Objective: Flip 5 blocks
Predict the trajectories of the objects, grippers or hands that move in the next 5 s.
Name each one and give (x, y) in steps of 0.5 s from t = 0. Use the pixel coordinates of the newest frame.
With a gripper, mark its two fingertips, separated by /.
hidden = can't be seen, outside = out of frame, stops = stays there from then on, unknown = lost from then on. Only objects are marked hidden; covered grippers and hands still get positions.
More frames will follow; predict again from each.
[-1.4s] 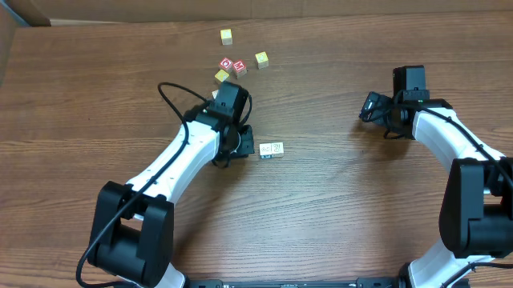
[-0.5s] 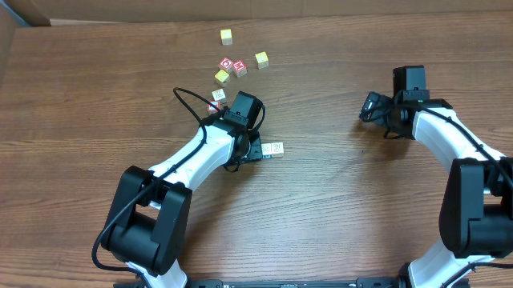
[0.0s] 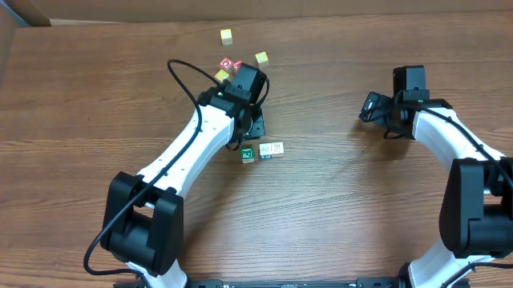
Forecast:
robot's left gripper: (241, 133)/(250, 131) (234, 161)/(234, 161) (236, 160)/(236, 160) (237, 158)/(237, 158) (238, 157)/(238, 157) (240, 153)/(240, 153) (239, 156)/(239, 156) (241, 154)/(241, 154) (244, 151)/(245, 151) (239, 156)/(240, 155) (251, 164)/(251, 164)

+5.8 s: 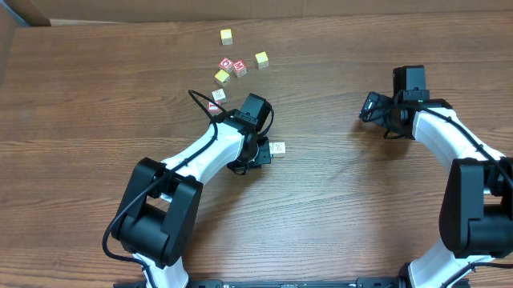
robot's left gripper: (256, 164)/(256, 164) (255, 146)/(256, 146) (207, 91)/(236, 88) (209, 92)/(233, 92) (219, 94)/(228, 94) (220, 93)/(228, 93) (211, 83)/(217, 83) (209, 111)/(216, 111) (229, 142)/(235, 142) (228, 153)/(235, 153) (224, 151)/(239, 149)

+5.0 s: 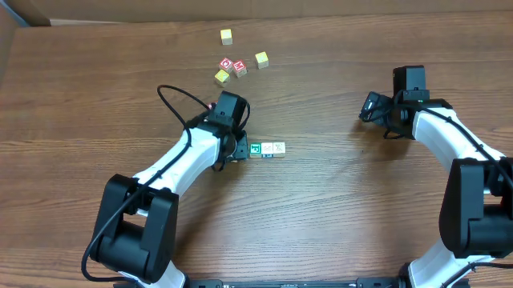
white picture block: hidden (232, 154) hidden hidden hidden (242, 152) (244, 151) (244, 151) hidden hidden (244, 150)
robot's left gripper: (224, 151)/(239, 149) (225, 141)/(225, 141) (219, 158)/(219, 158) (227, 154)/(228, 154) (230, 152)/(230, 152) (233, 150)/(233, 150) (231, 152)/(231, 152) (239, 163)/(240, 163) (242, 164)/(243, 164) (240, 170)/(240, 170) (223, 145)/(248, 142)

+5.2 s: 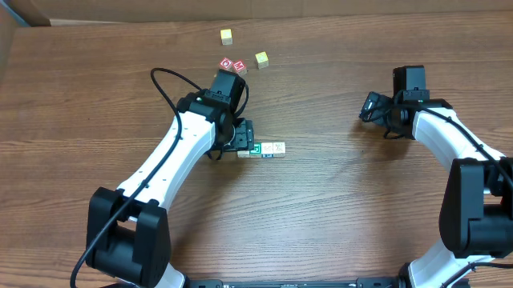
red letter I block: hidden (215, 110) (215, 110) (215, 110) (215, 110) (211, 108) (204, 118) (203, 138) (224, 154) hidden hidden
robot's left gripper: (216, 146)/(247, 143) (176, 92)/(215, 83) (183, 81)/(212, 76) (207, 106)/(219, 104) (212, 109)/(222, 107) (212, 110)/(219, 109) (193, 112)/(200, 110) (202, 140)/(209, 139) (221, 150)/(227, 149) (225, 144)/(232, 143) (224, 149)/(230, 149)

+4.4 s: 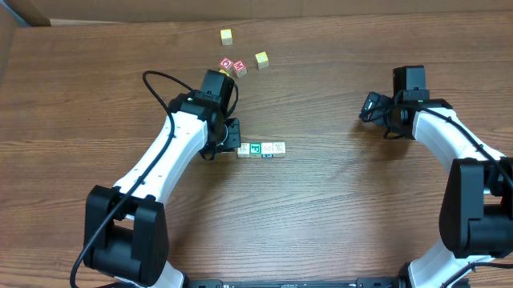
robot's left gripper: (223, 145)/(230, 144) (224, 150)/(230, 149) (225, 149)/(232, 148) (225, 151)/(232, 150) (224, 149)/(231, 148) (223, 151)/(231, 151) (217, 154)/(232, 152) (216, 127)/(216, 127) (212, 142)/(213, 142) (213, 150)/(214, 150) (208, 149)/(208, 149)

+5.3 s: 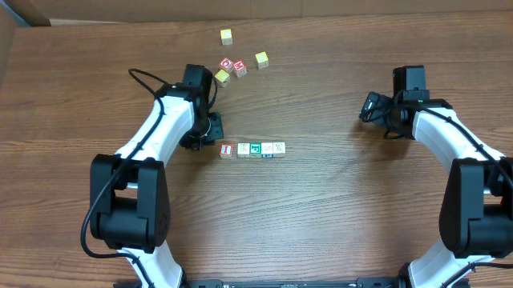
robot's left gripper: (209, 141)/(210, 141) (212, 144)/(214, 143) (212, 152)/(214, 151) (219, 150)/(220, 150) (223, 150)/(224, 150) (223, 151)/(223, 151) (218, 139)/(218, 139) (197, 135)/(234, 128) stops

